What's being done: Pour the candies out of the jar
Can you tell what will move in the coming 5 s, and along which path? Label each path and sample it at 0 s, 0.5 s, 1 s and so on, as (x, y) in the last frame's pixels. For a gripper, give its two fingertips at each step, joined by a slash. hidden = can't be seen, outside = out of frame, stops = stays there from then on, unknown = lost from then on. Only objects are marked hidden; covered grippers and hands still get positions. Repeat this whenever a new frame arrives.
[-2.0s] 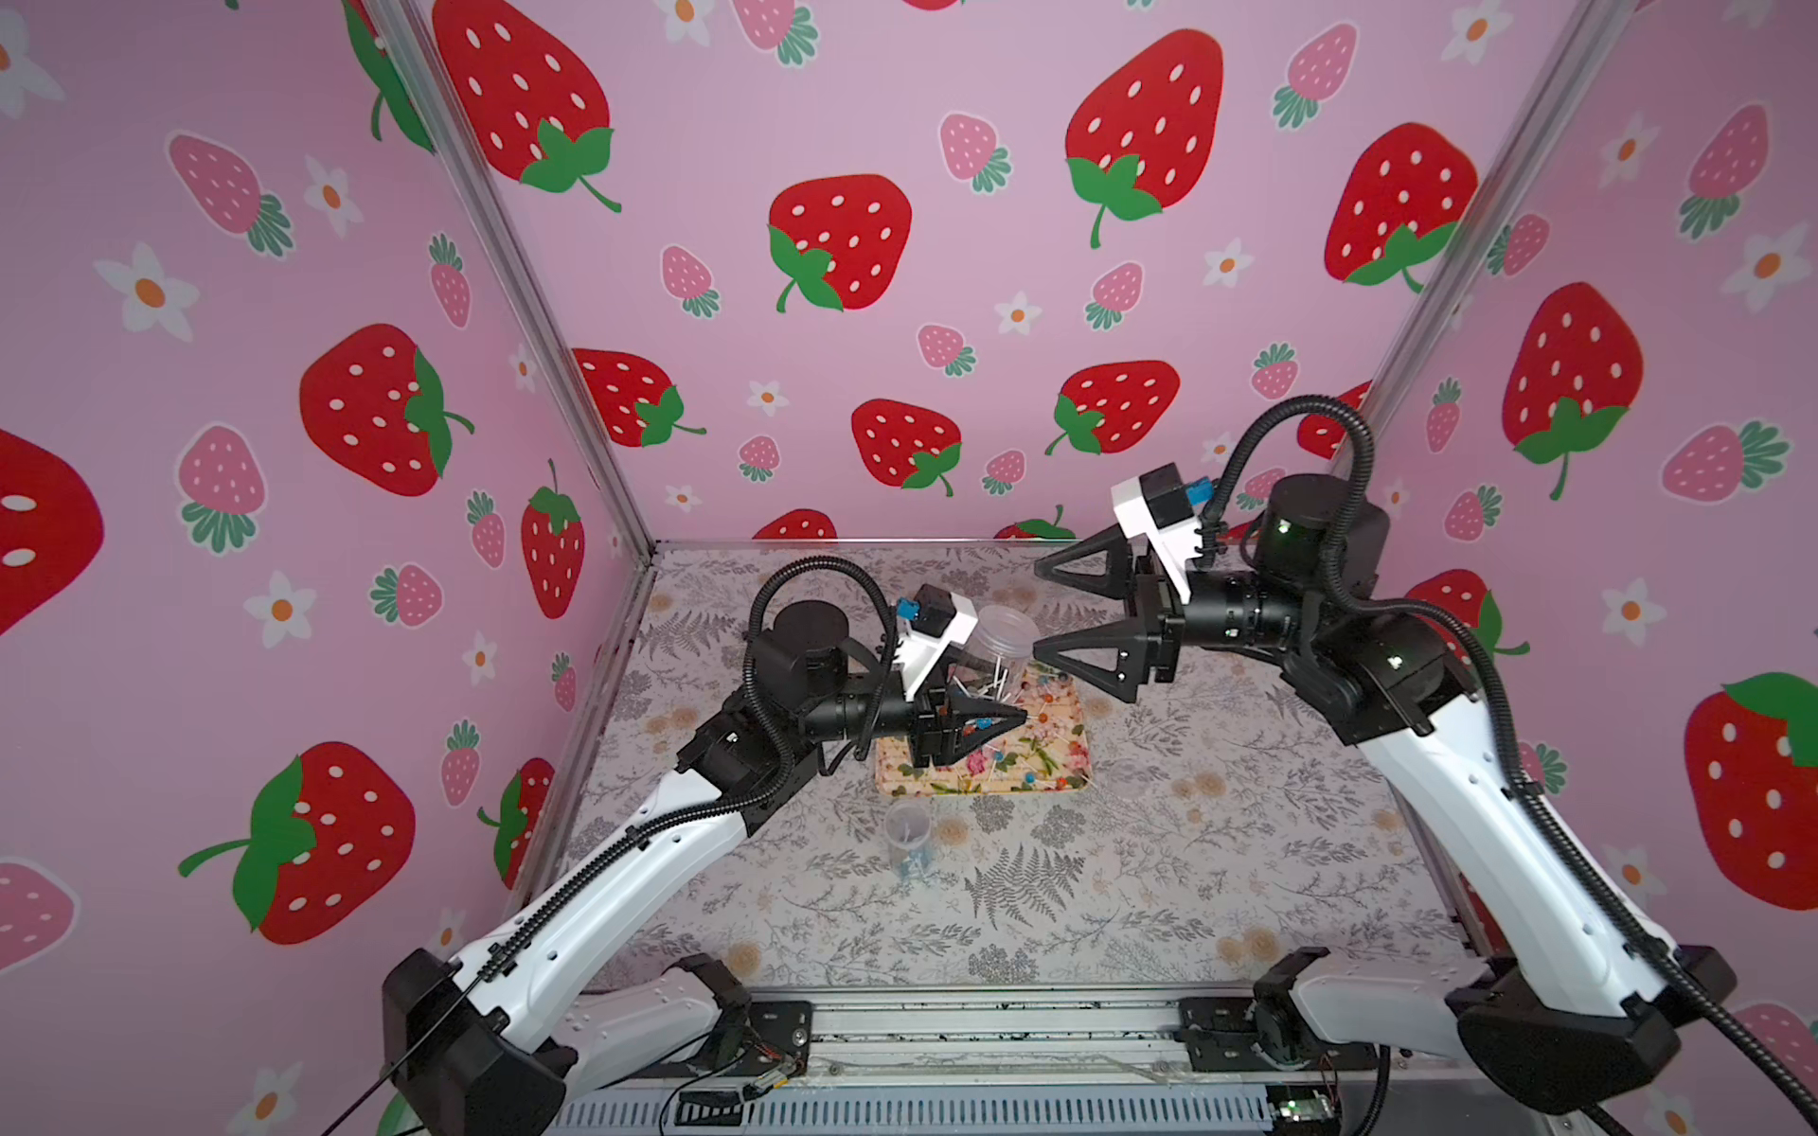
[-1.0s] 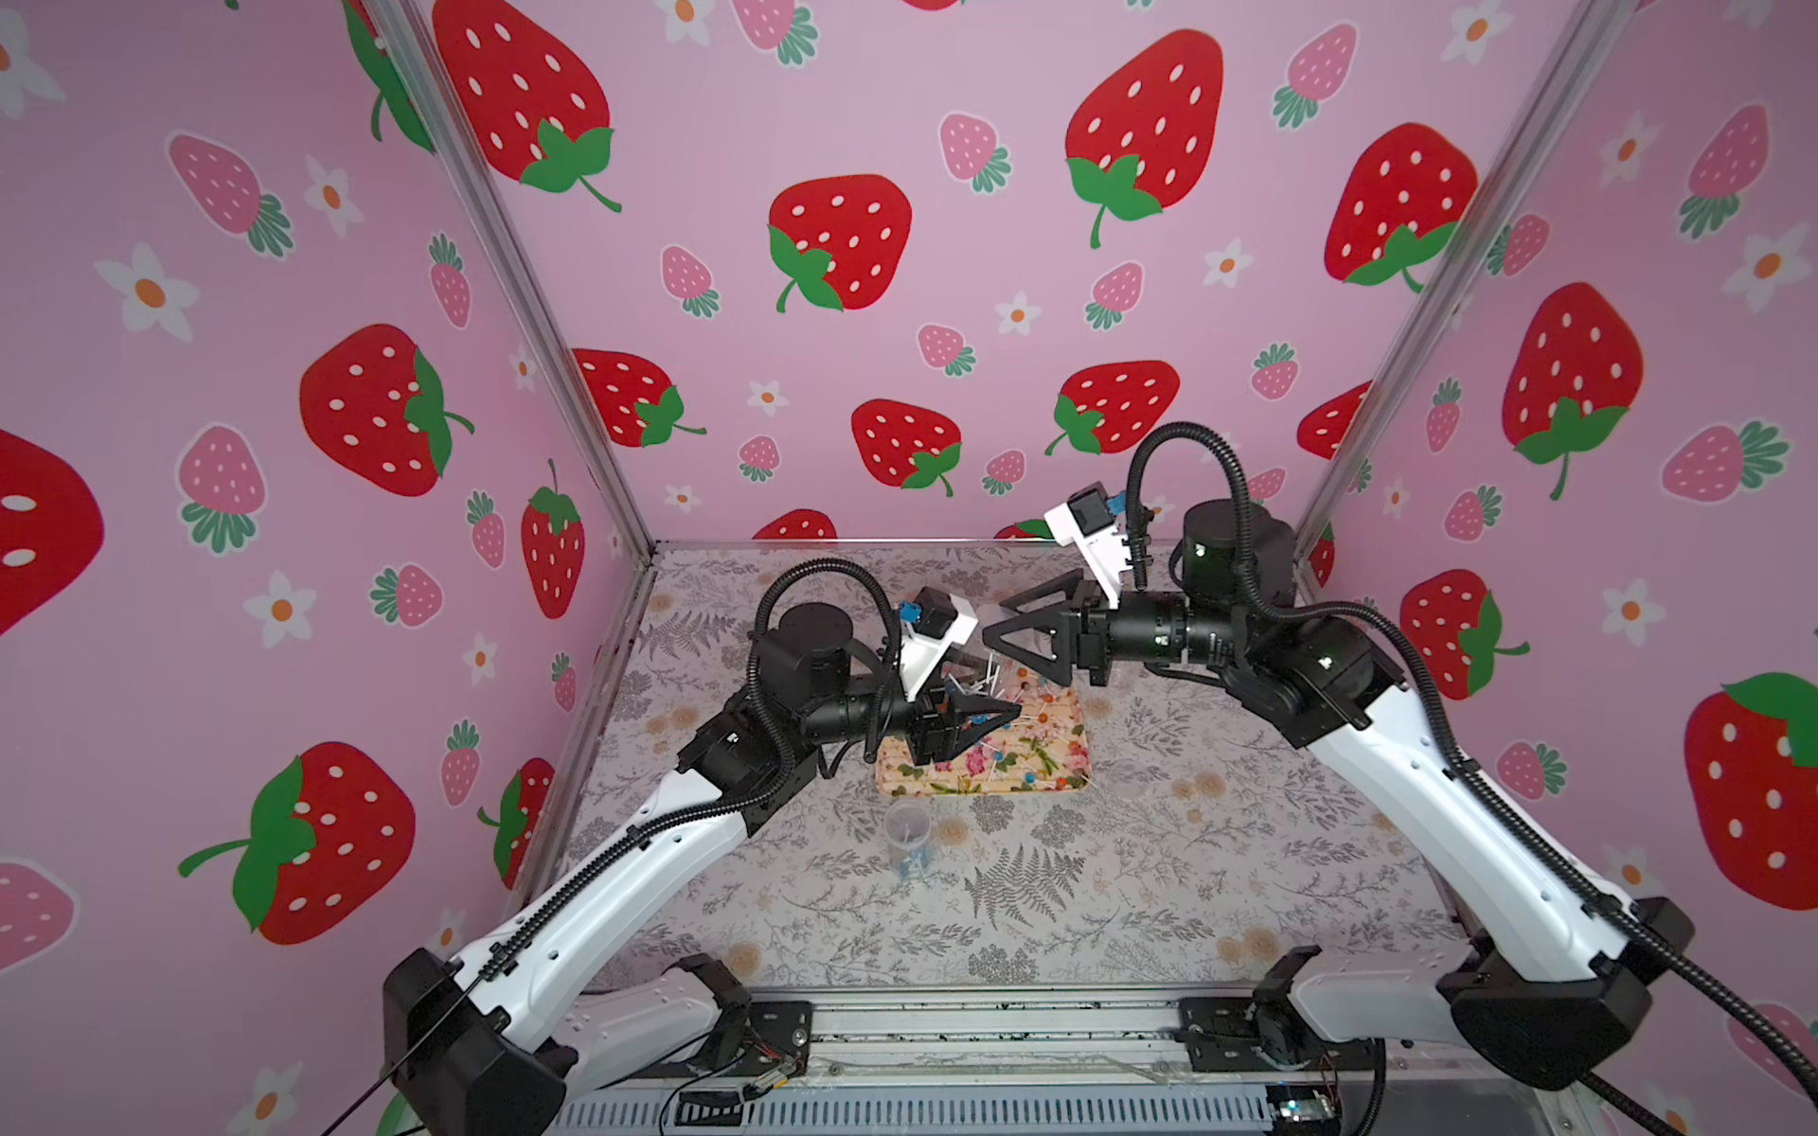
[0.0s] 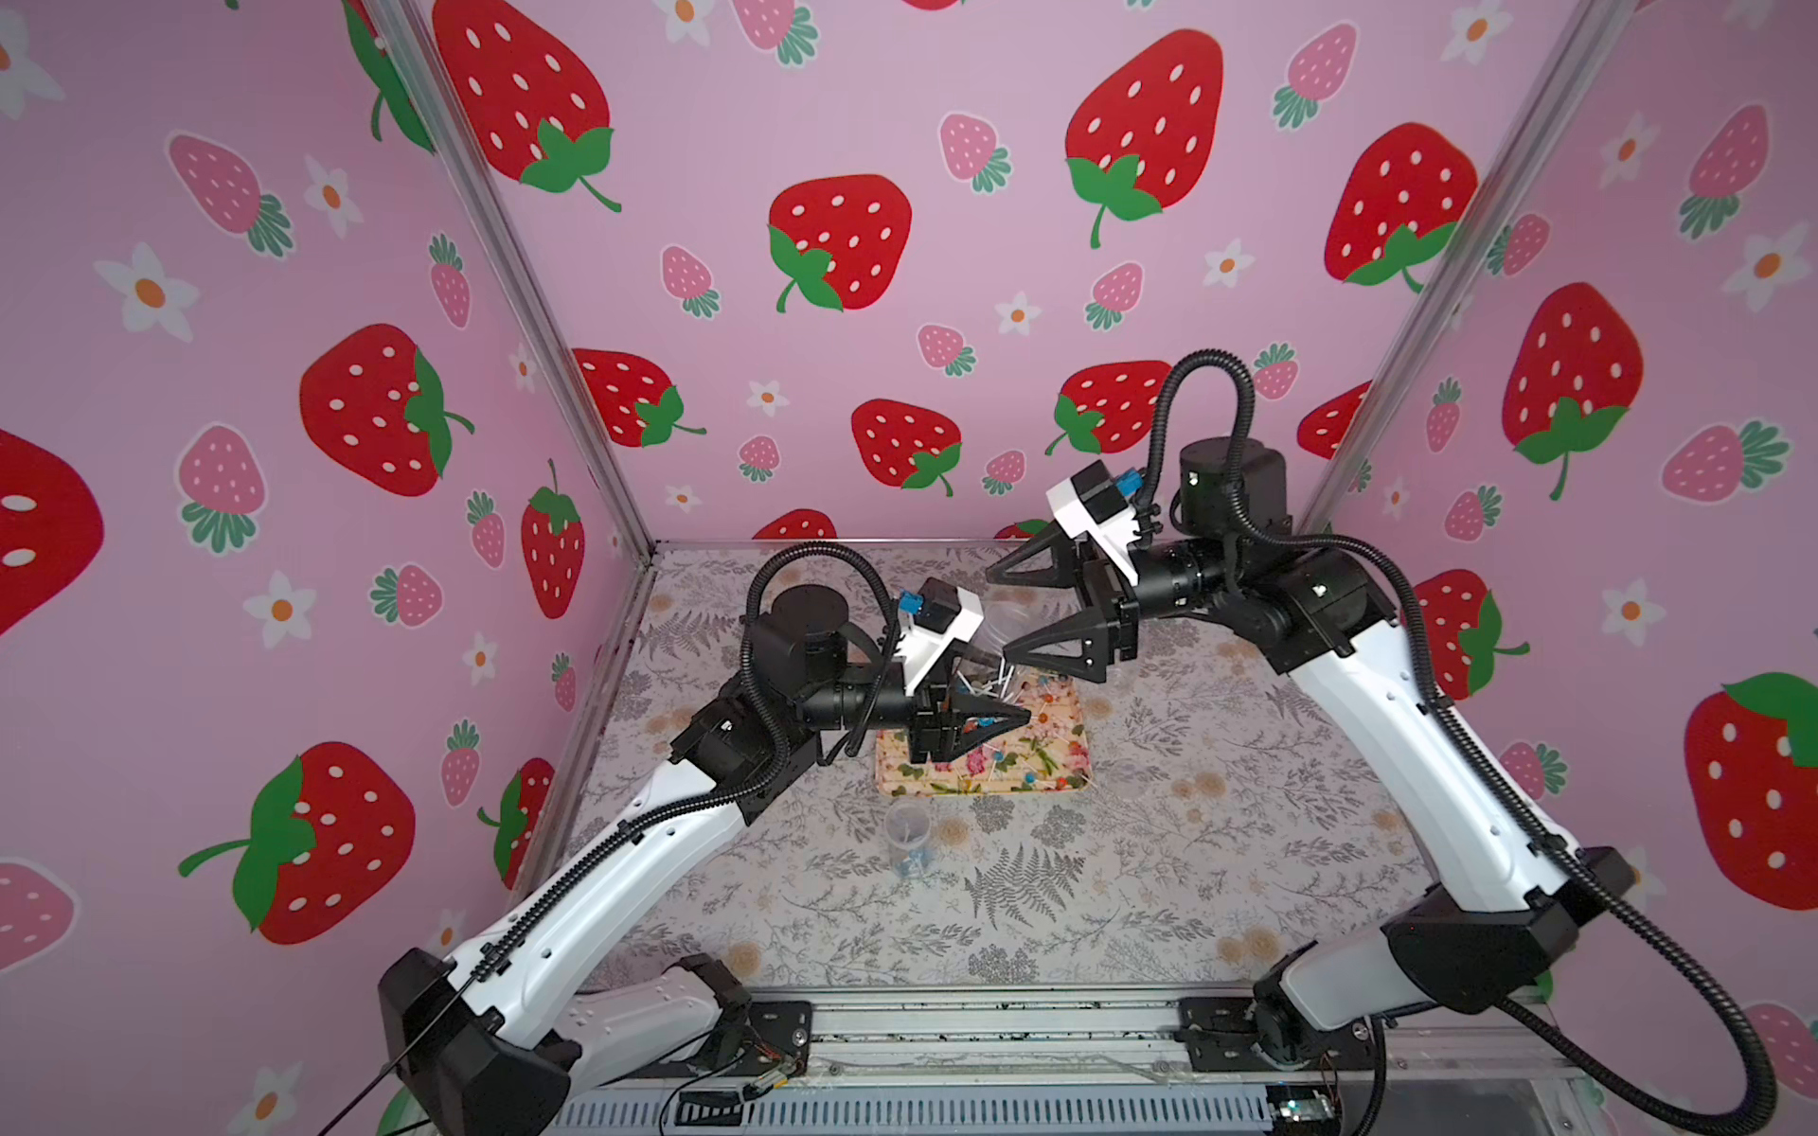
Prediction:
robot's right gripper: (1006, 652)/(989, 579) (1023, 624)/(1037, 564) (988, 633)/(1006, 594) (986, 632)/(994, 599) (992, 644)/(979, 594) (1008, 672)/(989, 583) (1001, 628)/(1018, 568) (971, 642)/(989, 600) (971, 629)/(981, 593) (992, 656)/(981, 606) (1003, 675)/(980, 585)

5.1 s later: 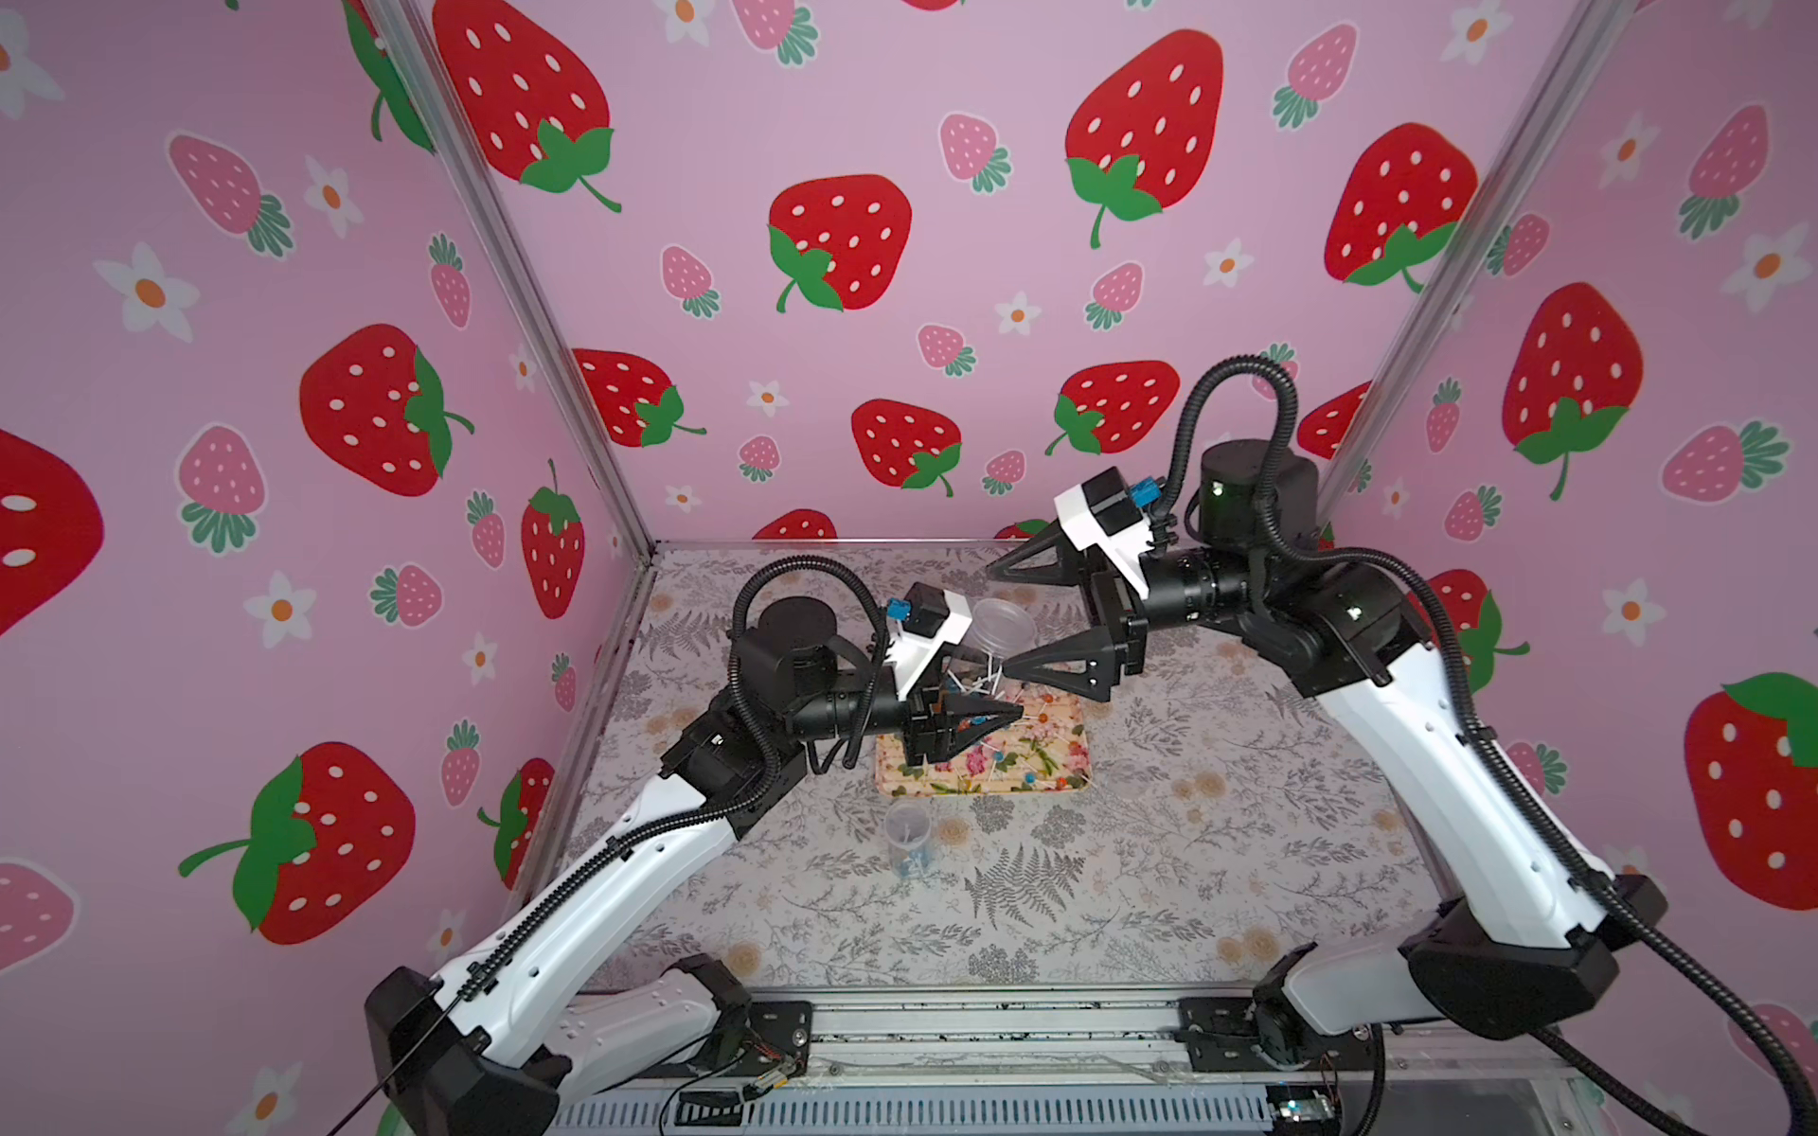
robot's right gripper: (1005, 667)/(989, 576) (989, 633)/(1012, 579) (982, 636)/(998, 602) (998, 635)/(999, 592) (1006, 647)/(989, 579) (1016, 630)/(1029, 560) (980, 636)/(1003, 586) (983, 635)/(994, 598) (995, 644)/(983, 593) (1004, 648)/(990, 586) (1022, 634)/(1025, 550)

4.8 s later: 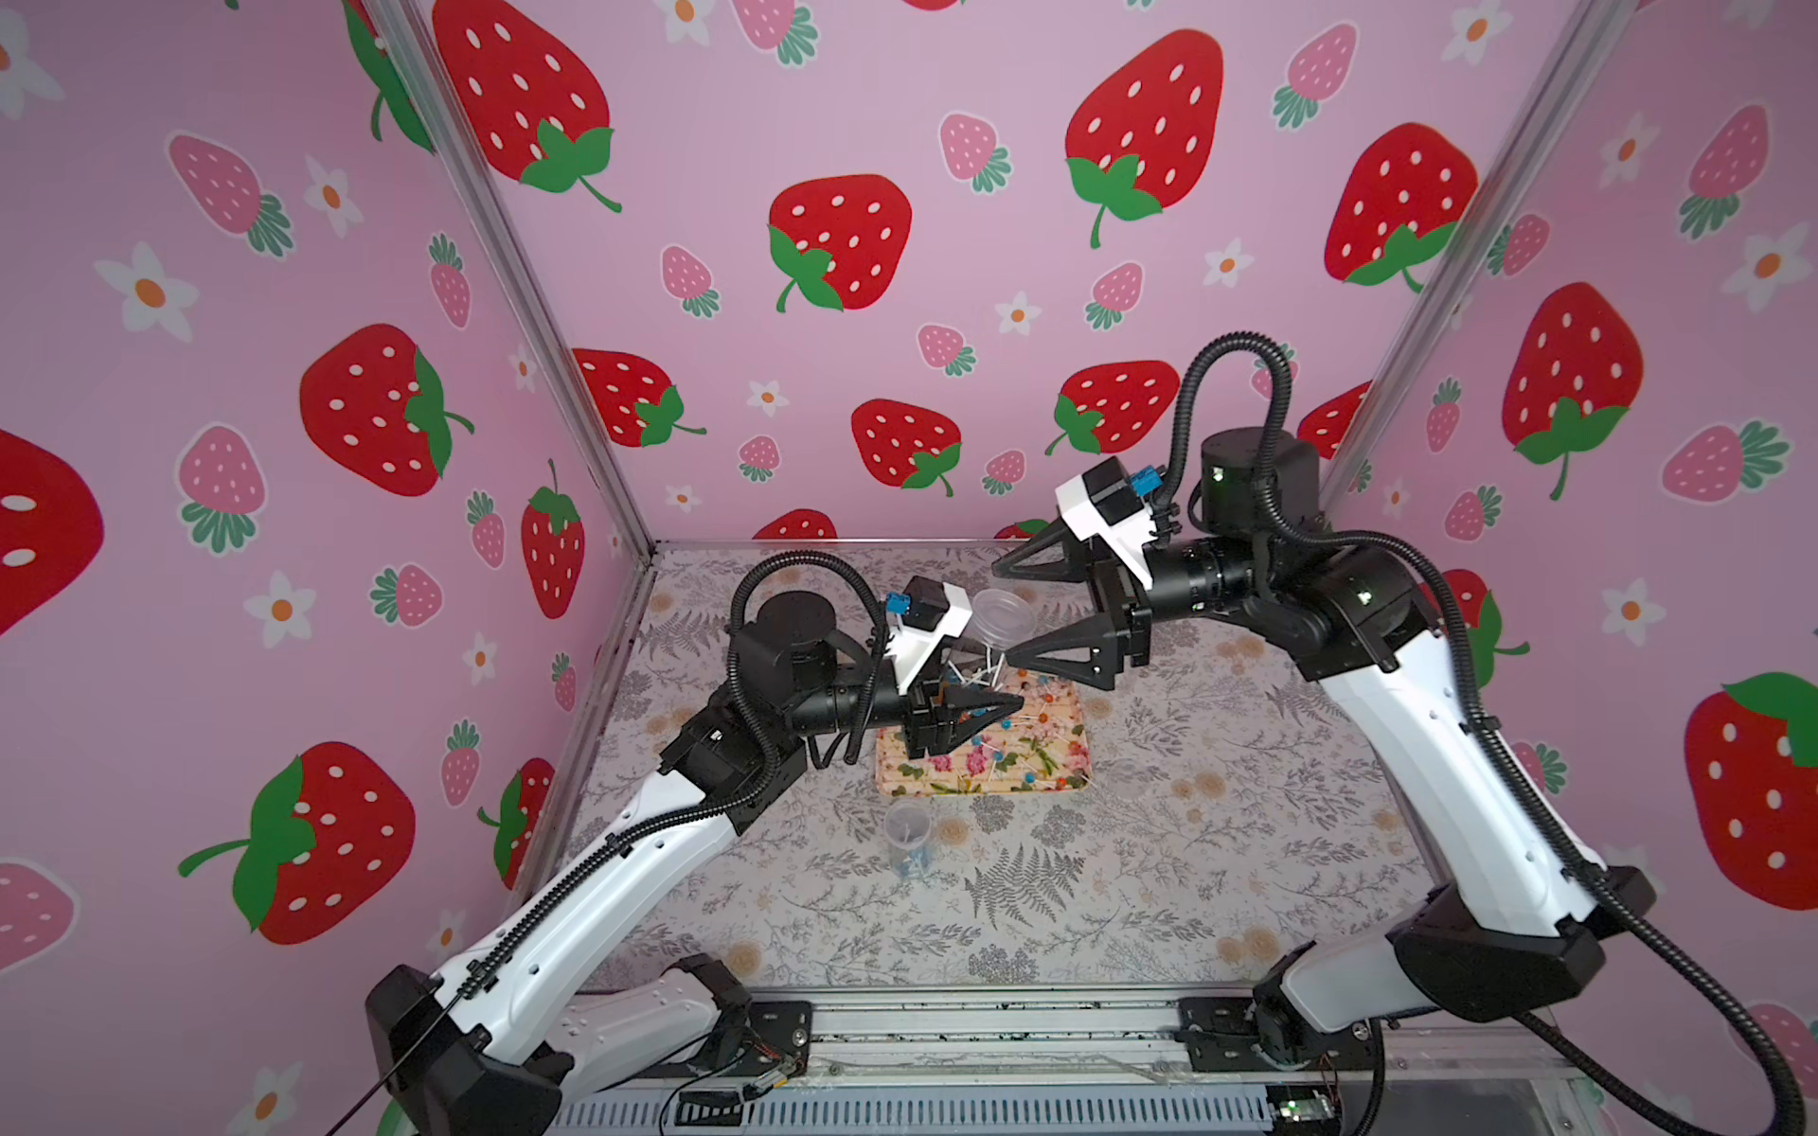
clear round jar lid: (1000, 611) (995, 609) (991, 608) (991, 608) (995, 614) (995, 618) (993, 617) (990, 616) (994, 616) (1009, 606) (1045, 645)
robot's right gripper: (1010, 656)/(996, 572) (1004, 623)/(1026, 557) (977, 630)/(1003, 579) (978, 627)/(992, 593) (996, 645)/(989, 594) (1006, 676)/(989, 582) (1007, 617)/(1030, 558) (976, 638)/(999, 593) (977, 640)/(987, 602) (1009, 626)/(1004, 571) (1037, 654)/(1047, 605)

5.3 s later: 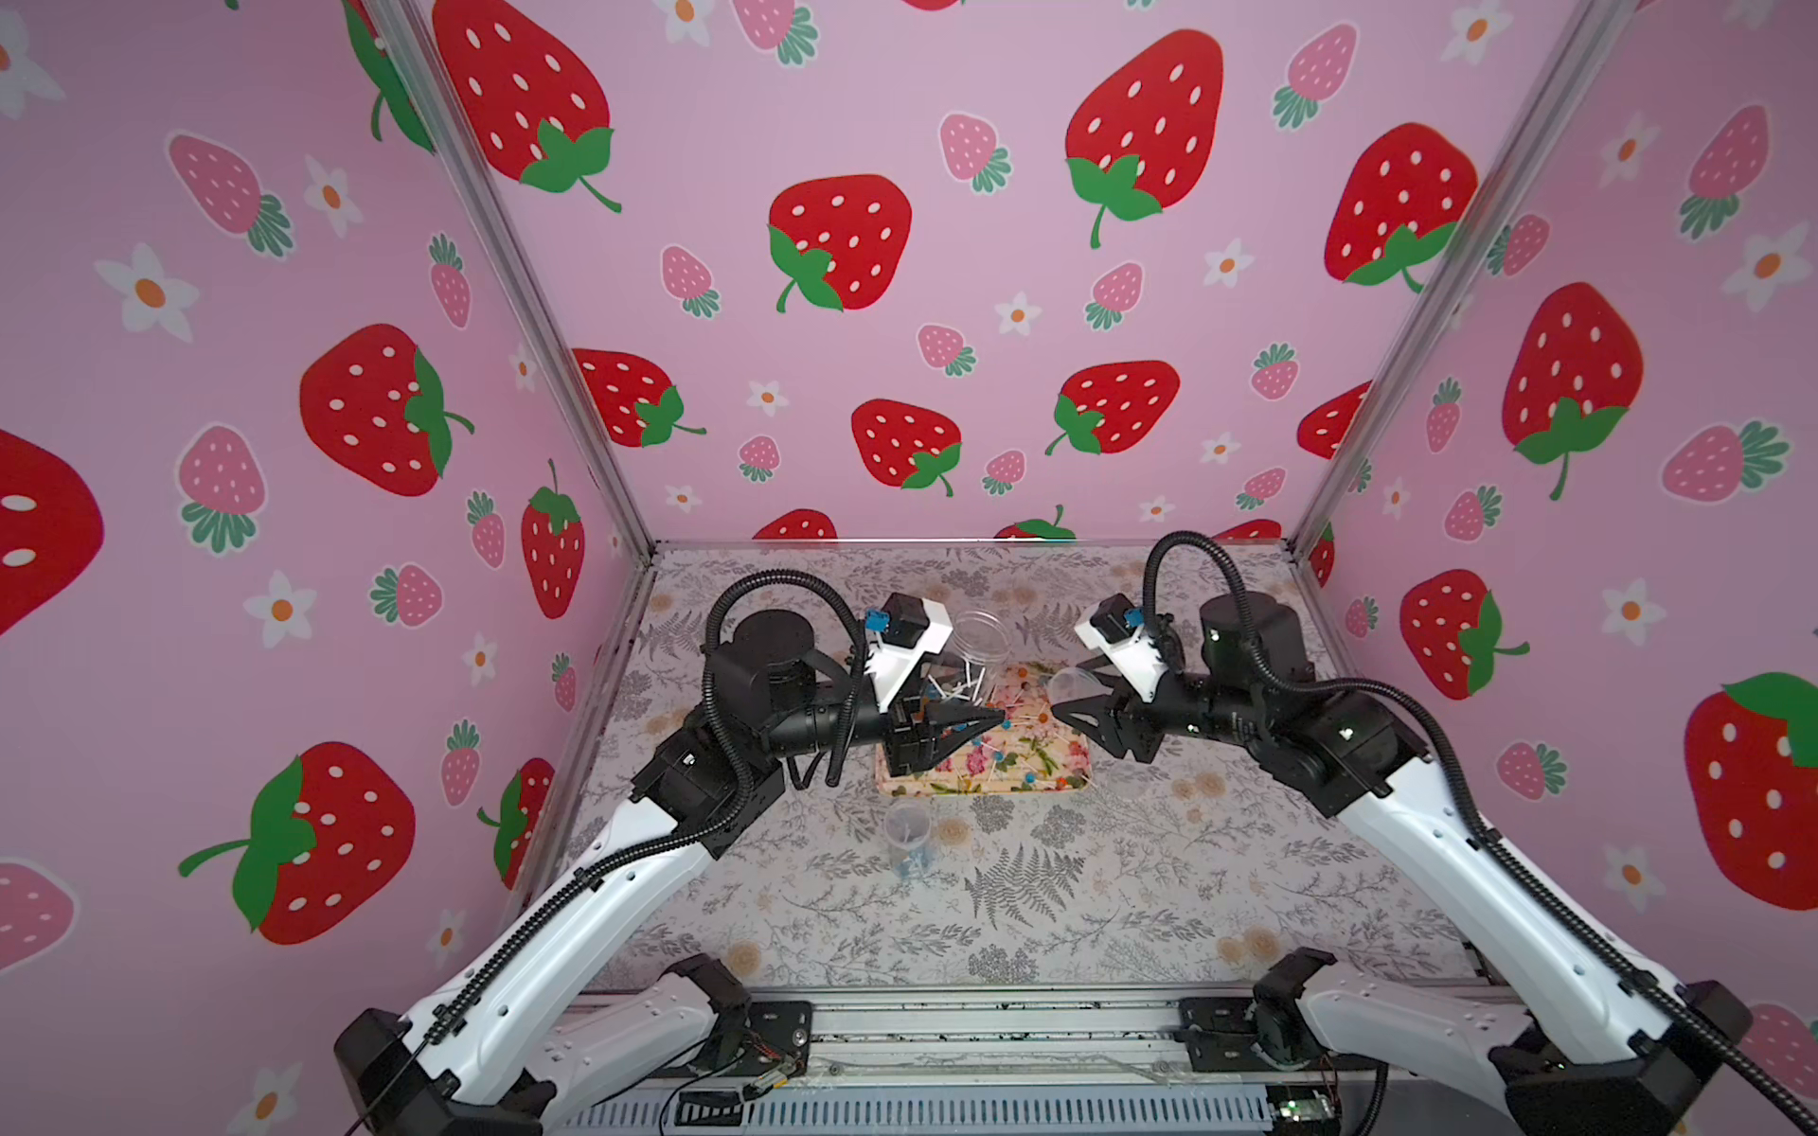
clear plastic jar: (963, 665) (963, 665) (963, 665) (966, 665) (963, 656) (957, 684) (947, 693) (937, 700) (941, 707) stops
clear round jar lid: (1074, 690) (1094, 784) (1105, 838) stops
robot's left gripper: (984, 670)/(1002, 714) (983, 669)/(1001, 713) (984, 669)/(1003, 713) (987, 670)/(1005, 712) (978, 663)/(999, 699) (957, 705)/(981, 727) (931, 714)/(958, 735) (912, 726)/(940, 748) (904, 738)/(930, 762) (892, 731)/(916, 758) (891, 711)/(908, 743)
robot's right gripper: (1054, 709)/(1077, 672) (1074, 796)/(1107, 771) (1092, 828)/(1132, 811) (1086, 816)/(1136, 798) (1080, 753)/(1136, 738) (1099, 725)/(1156, 713) (1111, 730)/(1168, 718) (1112, 742)/(1168, 727) (1110, 751)/(1166, 733) stops

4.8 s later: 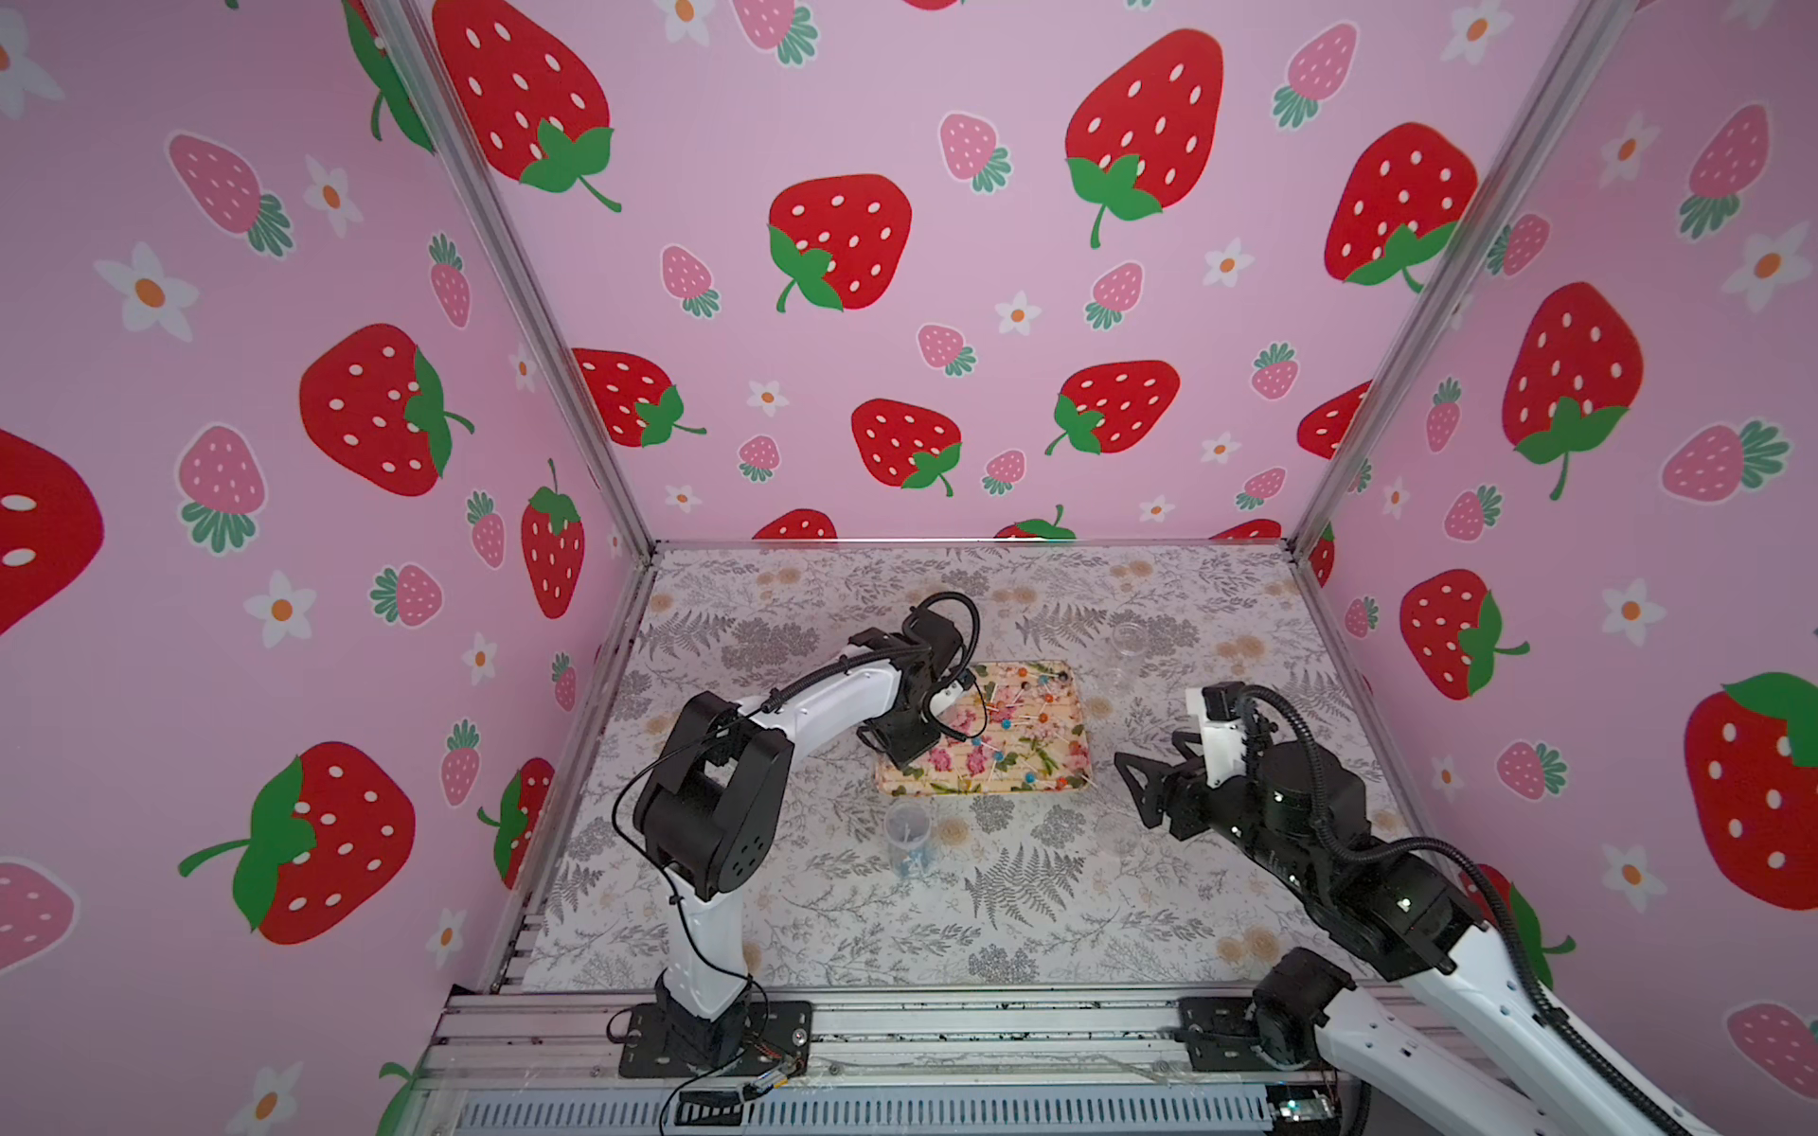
robot's left gripper: (889, 727)/(910, 757) (891, 705)/(902, 741) (896, 695)/(895, 732) (907, 691)/(897, 726) (909, 689)/(897, 724) (900, 687)/(886, 722) stops
robot's right gripper: (1118, 756)/(1173, 738) (1125, 761)/(1180, 743) (1124, 765)/(1179, 747) (1125, 770)/(1178, 750) (1126, 776)/(1180, 754) (1130, 784)/(1183, 759) stops

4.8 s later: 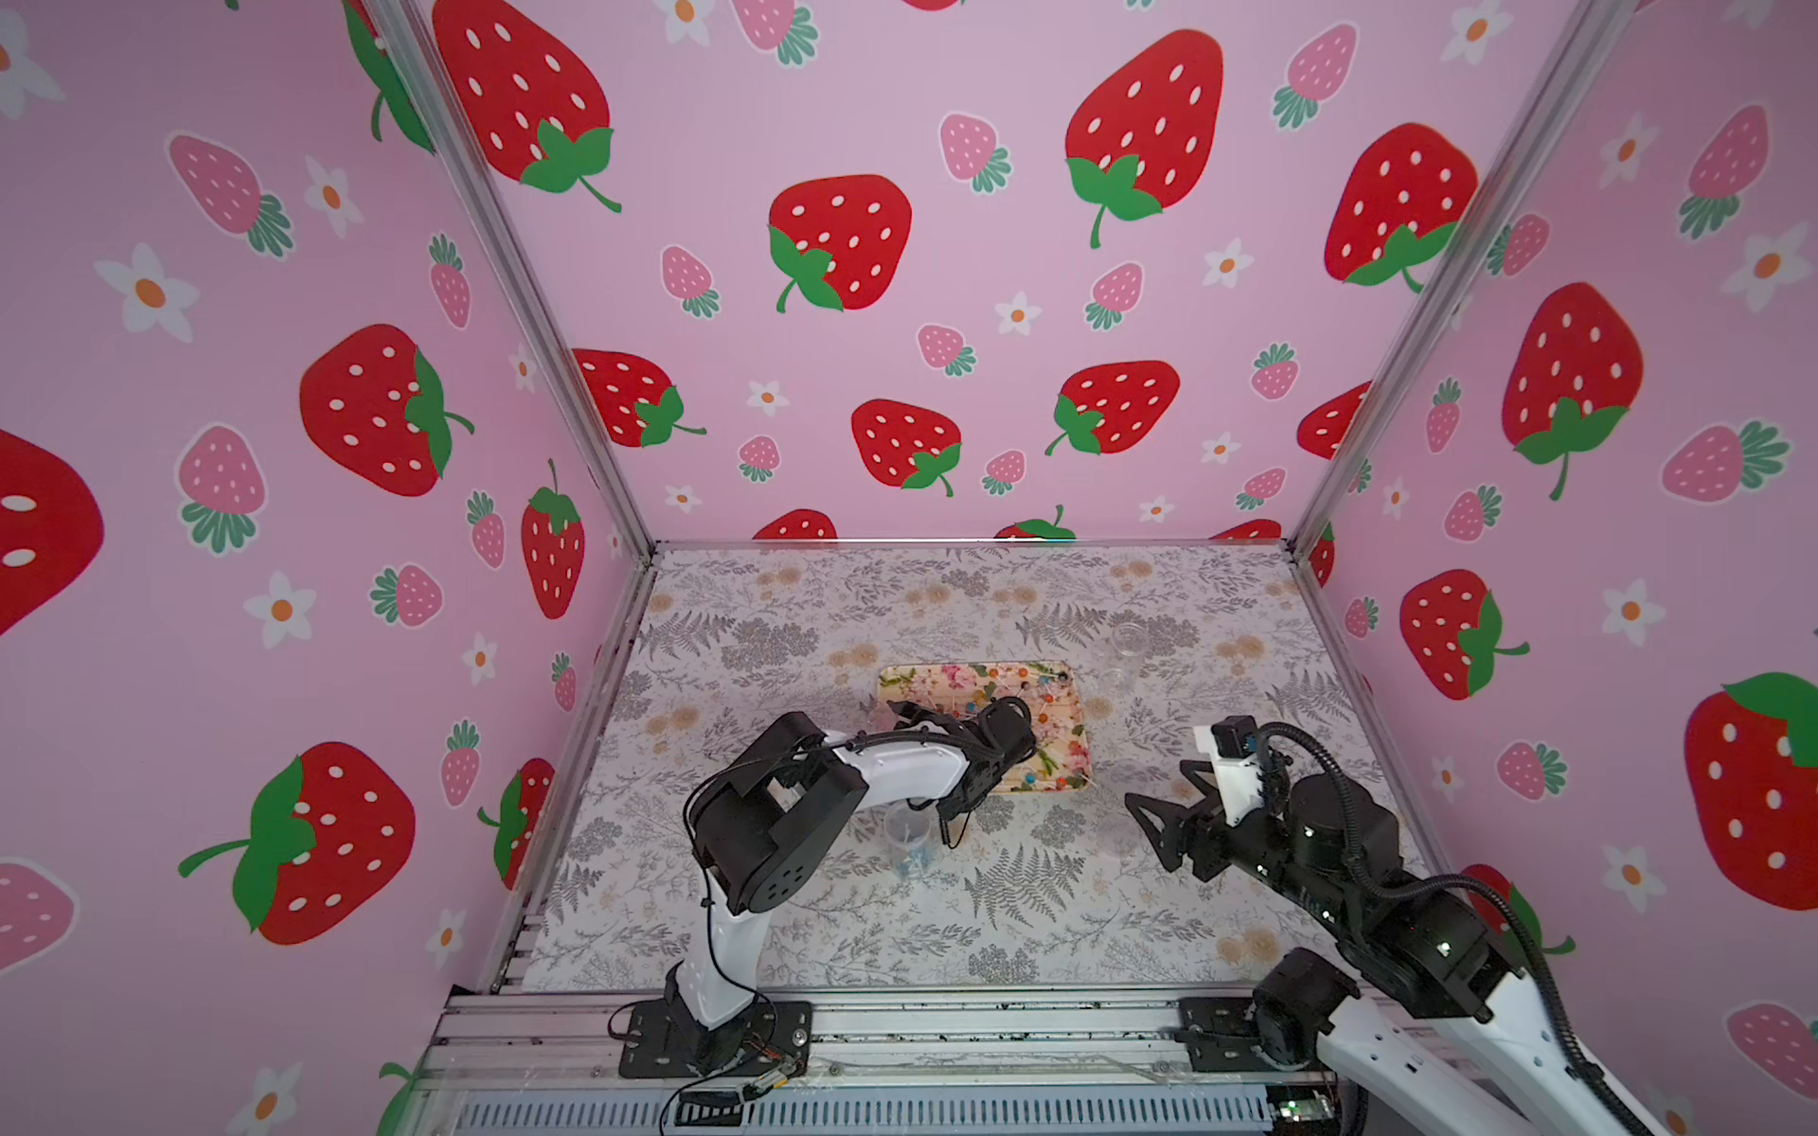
clear plastic jar: (923, 736) (915, 704) (931, 709) (940, 707) (929, 723) (955, 733) (968, 719) (986, 675) (1010, 623) (1024, 604) (1032, 607)
robot's left gripper: (891, 705)/(874, 739) (888, 678)/(874, 715) (896, 710)/(881, 746) (900, 689)/(892, 727) (901, 683)/(918, 724) (950, 700)/(976, 740) (968, 700)/(990, 740) (969, 707)/(989, 748) (924, 667)/(978, 733) (858, 686)/(929, 728) (843, 710)/(916, 746)
robot's right gripper: (1126, 797)/(1178, 767) (1125, 794)/(1178, 765) (1127, 794)/(1180, 765) (1129, 776)/(1182, 749) (1113, 664)/(1151, 650) (1042, 652)/(1057, 647) (1006, 671)/(1014, 666) (990, 679)/(993, 677) (997, 651)/(1001, 649) (1065, 596)/(1069, 594) (1081, 606)/(1085, 604)

